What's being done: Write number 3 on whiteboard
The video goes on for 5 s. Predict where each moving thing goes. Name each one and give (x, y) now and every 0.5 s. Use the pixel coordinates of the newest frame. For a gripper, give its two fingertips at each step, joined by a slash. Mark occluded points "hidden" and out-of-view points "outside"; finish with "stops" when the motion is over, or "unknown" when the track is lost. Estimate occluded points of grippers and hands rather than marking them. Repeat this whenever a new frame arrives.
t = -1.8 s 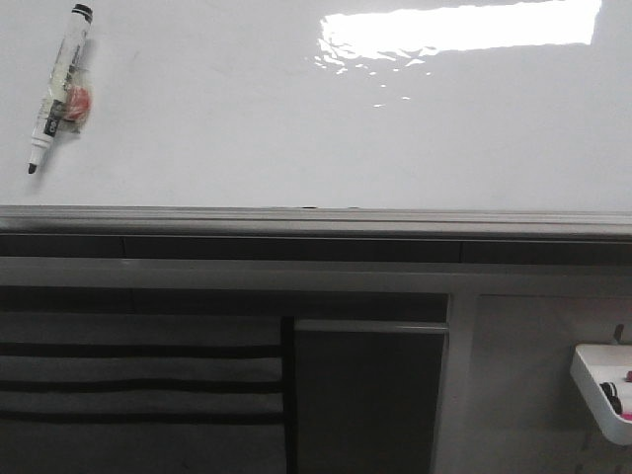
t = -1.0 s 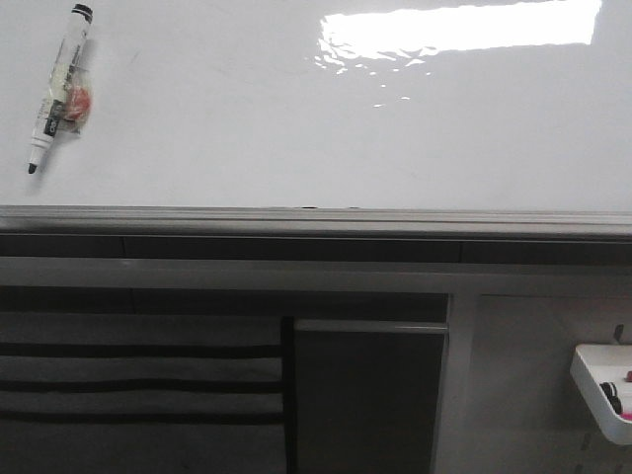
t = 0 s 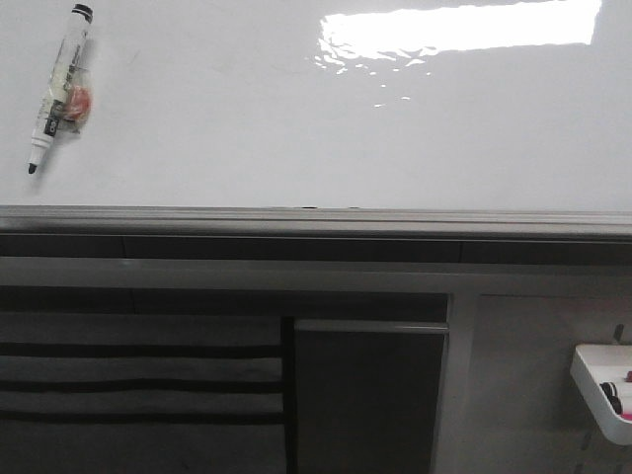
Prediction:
whiteboard marker with taped red magnet: (60, 88) (60, 88) (60, 88) (60, 88) (60, 88) (60, 88) (60, 88) (60, 88) (59, 87) (60, 86) (32, 78)
left gripper: outside outside outside outside outside outside outside (34, 110)/(26, 71) (66, 124)/(69, 98) (69, 136)/(79, 111) (17, 149)/(9, 86)

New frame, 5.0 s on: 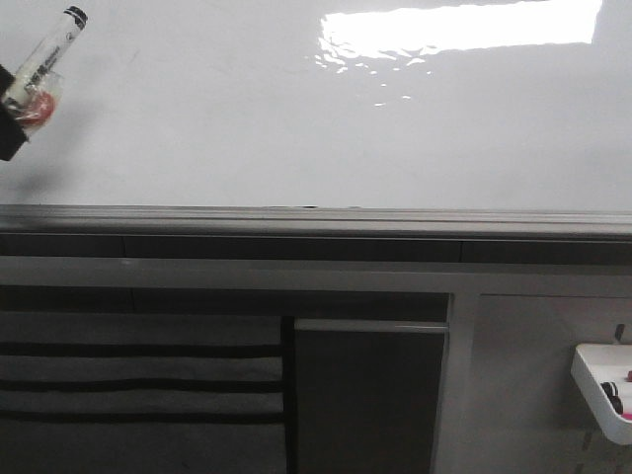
whiteboard marker with taped red magnet: (32, 78) (91, 105) (148, 42) (146, 44) (145, 46) (144, 46) (327, 9) (580, 0) (531, 3) (404, 6) (393, 35)
left gripper: (17, 149)/(9, 86) (36, 186)/(22, 123) (76, 150)/(69, 71) (75, 152)/(69, 71) (73, 154)/(69, 71) (77, 155)/(82, 58) outside outside outside outside outside
right gripper: outside outside (215, 69)/(202, 22) (197, 66)/(185, 21) (179, 62)/(167, 20) (174, 61)/(162, 20) outside outside outside (417, 2)/(394, 0) (424, 32)/(400, 27)

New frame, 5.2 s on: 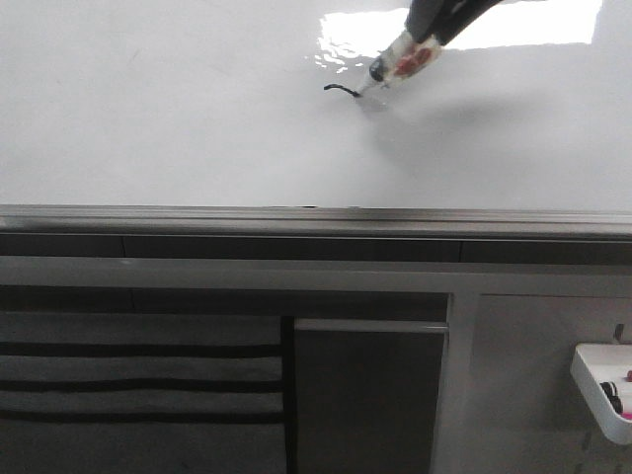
whiteboard marker with taped red magnet: (409, 42) (402, 95) (331, 24) (455, 40) (491, 47) (488, 41) (484, 35) (378, 23) (253, 23) (96, 41) (68, 58)
left gripper: outside outside outside outside (290, 125)/(276, 79) (340, 141)/(330, 88) (403, 160)/(397, 99) (326, 129)/(320, 79) (226, 113)/(220, 63) (89, 118)/(87, 52) (65, 128)/(63, 57)
right gripper: (438, 39)/(416, 35) (431, 99)/(406, 91) (370, 26)/(347, 15) (503, 44)/(480, 13) (540, 53)/(517, 16) (537, 49)/(514, 13) (532, 43)/(510, 9) outside outside outside outside

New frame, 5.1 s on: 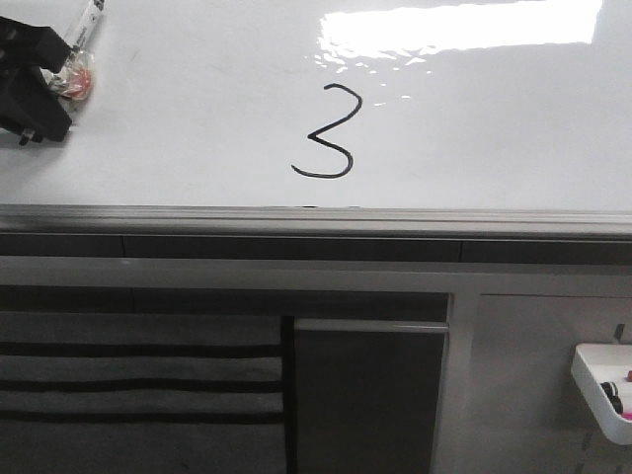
left gripper: (66, 130)/(64, 59) (83, 132)/(65, 57) (60, 22)/(2, 26) outside outside outside outside outside outside outside outside

